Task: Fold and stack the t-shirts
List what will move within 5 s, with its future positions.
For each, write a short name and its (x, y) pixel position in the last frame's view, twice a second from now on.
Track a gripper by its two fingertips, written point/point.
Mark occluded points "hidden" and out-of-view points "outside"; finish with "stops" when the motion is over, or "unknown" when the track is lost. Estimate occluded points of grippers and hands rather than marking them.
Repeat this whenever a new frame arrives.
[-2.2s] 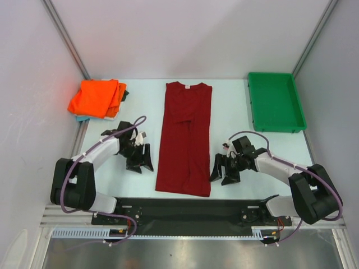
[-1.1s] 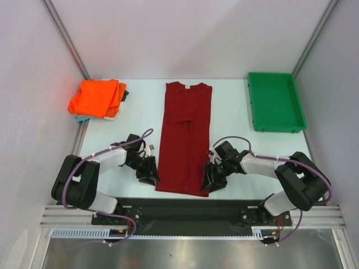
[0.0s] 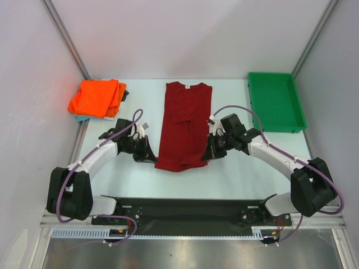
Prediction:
dark red t-shirt: (185, 128) (185, 119) (186, 117) (186, 117) (186, 117) (186, 117) (186, 115) (188, 117) (187, 116) (186, 114) (186, 113)
robot's left gripper: (157, 162)/(157, 162) (159, 132)/(159, 132) (157, 118)/(164, 116) (151, 142)/(158, 138) (159, 147)/(165, 143) (163, 147)/(165, 146) (163, 145)/(163, 145) (163, 131)/(163, 131) (163, 140)/(163, 140) (160, 96)/(170, 94) (153, 109)/(164, 109)
robot's right gripper: (202, 160)/(202, 160) (206, 143)/(206, 143) (201, 122)/(210, 123) (207, 151)/(216, 152) (203, 146)/(210, 148) (204, 147)/(207, 148) (205, 143)/(205, 143) (212, 134)/(212, 134) (214, 140)/(214, 140) (208, 93)/(214, 94) (202, 102)/(207, 103)

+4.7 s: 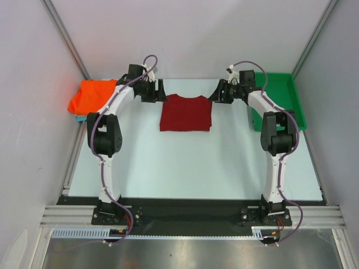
dark red t-shirt: (186, 113) (186, 113) (186, 114) (181, 114) (161, 114) (142, 112) (129, 104) (116, 95) (106, 88) stops
robot's left gripper: (156, 102)/(167, 101) (154, 113)/(165, 111) (162, 114)/(168, 111) (176, 116)/(176, 116) (160, 111)/(160, 111) (129, 103)/(129, 103) (115, 86)/(115, 86) (105, 78)/(105, 78) (97, 70)/(97, 70) (92, 70)/(92, 70) (93, 72)/(93, 72)
robot's right gripper: (208, 100)/(214, 101) (199, 105)/(203, 107) (200, 115)/(205, 117) (201, 115)/(207, 116) (218, 102)/(225, 101) (220, 104)/(227, 104) (220, 105)/(227, 105) (220, 108)/(228, 108) stops

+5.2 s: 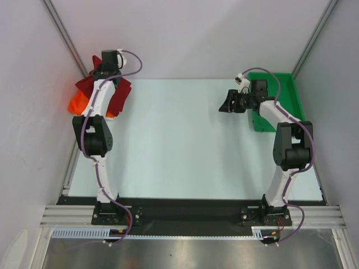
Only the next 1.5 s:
dark red t-shirt: (104, 89) (100, 92) (95, 95) (93, 96)
robot's left gripper: (92, 76)/(92, 76) (72, 81)/(74, 82) (86, 72)/(101, 82) (137, 86)/(154, 92)

